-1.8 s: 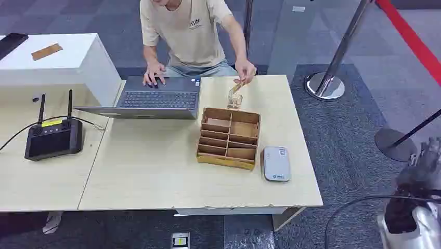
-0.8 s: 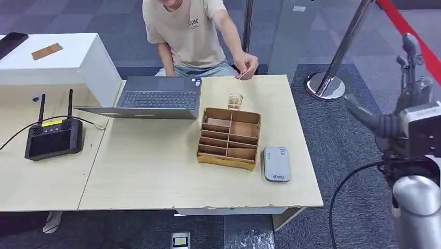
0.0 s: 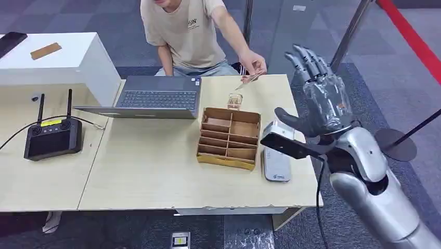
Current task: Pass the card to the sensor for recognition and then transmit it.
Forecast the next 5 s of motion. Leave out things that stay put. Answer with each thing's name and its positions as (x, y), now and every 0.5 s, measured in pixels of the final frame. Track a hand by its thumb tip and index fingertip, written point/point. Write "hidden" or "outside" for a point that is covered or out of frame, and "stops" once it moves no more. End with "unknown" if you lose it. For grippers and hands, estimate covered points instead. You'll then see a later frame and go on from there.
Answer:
tan patterned card: (247, 82) (250, 108) (253, 134) (255, 132) (254, 130) (257, 129) (276, 135) (283, 151) (283, 154) (278, 139) (272, 100)
tan patterned card: (235, 102) (235, 101) (235, 101) (235, 101) (235, 101) (230, 100) (223, 98) (225, 88) (225, 85) stops
five-fingered robot hand: (278, 111)/(287, 54) (267, 125)/(264, 80) (256, 138)/(241, 106) (251, 137)/(242, 125) (250, 136)/(244, 128) (254, 131)/(256, 122) (273, 138)/(279, 128) (280, 153)/(286, 144) (281, 156)/(286, 148) (276, 143)/(282, 133) (270, 104)/(275, 92)
human hand on the left: outside outside outside outside outside outside outside outside (172, 27)/(176, 29) (177, 36)/(180, 37) (169, 27)/(167, 23)
human hand on the right: (252, 74)/(256, 77) (255, 95)/(261, 97) (258, 116)/(266, 118) (261, 118)/(271, 120) (243, 105)/(253, 111) (222, 96)/(227, 102) (218, 93)/(223, 98) (225, 85)/(229, 89) (226, 83)/(230, 87) (224, 80)/(227, 85) (212, 64)/(211, 69)

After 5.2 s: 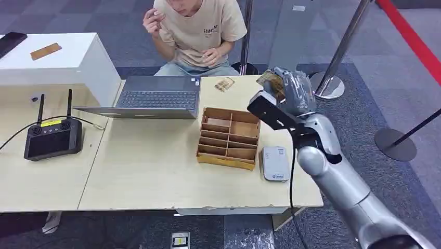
tan patterned card: (269, 80) (253, 61) (247, 67) (251, 71) hidden hidden hidden hidden (240, 132) (240, 135) (240, 140)
five-fingered robot hand: (267, 85)/(271, 71) (252, 66)/(250, 54) (247, 72)/(241, 64) (250, 75)/(245, 68) (252, 79)/(247, 73) (251, 82)/(246, 76) (255, 94)/(259, 76) (260, 109)/(275, 74) (261, 121)/(283, 77) (258, 130)/(279, 84) (259, 133)/(271, 96)
human hand on the left: (162, 17)/(156, 10) (166, 23)/(161, 22) (164, 15)/(161, 13) (154, 40)/(152, 42) (162, 68)/(157, 71) (163, 74)/(158, 76) stops
human hand on the right: (205, 54)/(201, 59) (201, 48)/(194, 54) (209, 54)/(205, 59) (216, 54)/(213, 58) (248, 66)/(238, 85) (252, 77)/(245, 89) (246, 94)/(245, 101) (239, 112)/(244, 118) (232, 123)/(241, 127) (227, 122)/(236, 125) (228, 129)/(236, 134)

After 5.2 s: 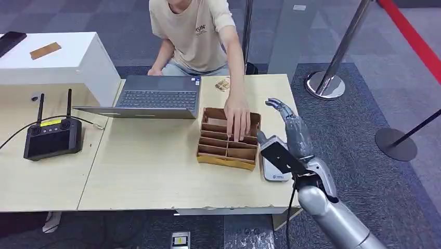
tan patterned card: (240, 142) hidden hidden hidden hidden hidden hidden hidden (240, 139) (229, 97) (218, 54)
tan patterned card: (225, 84) (225, 84) (224, 81) (221, 74) hidden hidden hidden hidden hidden hidden hidden
five-fingered robot hand: (260, 133)/(267, 102) (255, 139)/(258, 115) (249, 146)/(249, 125) (242, 151)/(241, 131) (238, 150)/(237, 131) (238, 149)/(235, 131) (239, 149)/(236, 134) (239, 149)/(237, 137) (239, 140)/(237, 131) (232, 96)/(232, 85) (226, 53)/(227, 39)
human hand on the left: (162, 74)/(156, 77) (161, 74)/(156, 77) (161, 74)/(156, 77) (163, 74)/(159, 77) (177, 75)/(174, 78) (194, 74)/(192, 77) (186, 75)/(183, 78) (179, 75)/(175, 79) (175, 76)/(171, 79) (187, 75)/(184, 79) (199, 74)/(196, 78)
human hand on the right: (229, 135)/(236, 141) (223, 102)/(230, 109) (220, 79)/(225, 86) (214, 73)/(215, 78) (192, 71)/(189, 75) (203, 72)/(204, 77) (201, 68)/(199, 72) (199, 63)/(194, 67) (197, 60)/(190, 63) outside outside

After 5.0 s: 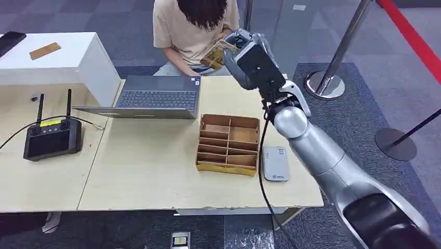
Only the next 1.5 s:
five-fingered robot hand: (226, 53)/(227, 39) (216, 65)/(209, 58) (225, 75)/(219, 68) (228, 80)/(223, 74)
human hand on the left: (199, 74)/(196, 78) (183, 69)/(178, 74) (218, 63)/(217, 72) (183, 73)/(178, 77)
human hand on the right: outside (198, 68)/(196, 74) (213, 56)/(210, 61) (230, 58)/(235, 66)

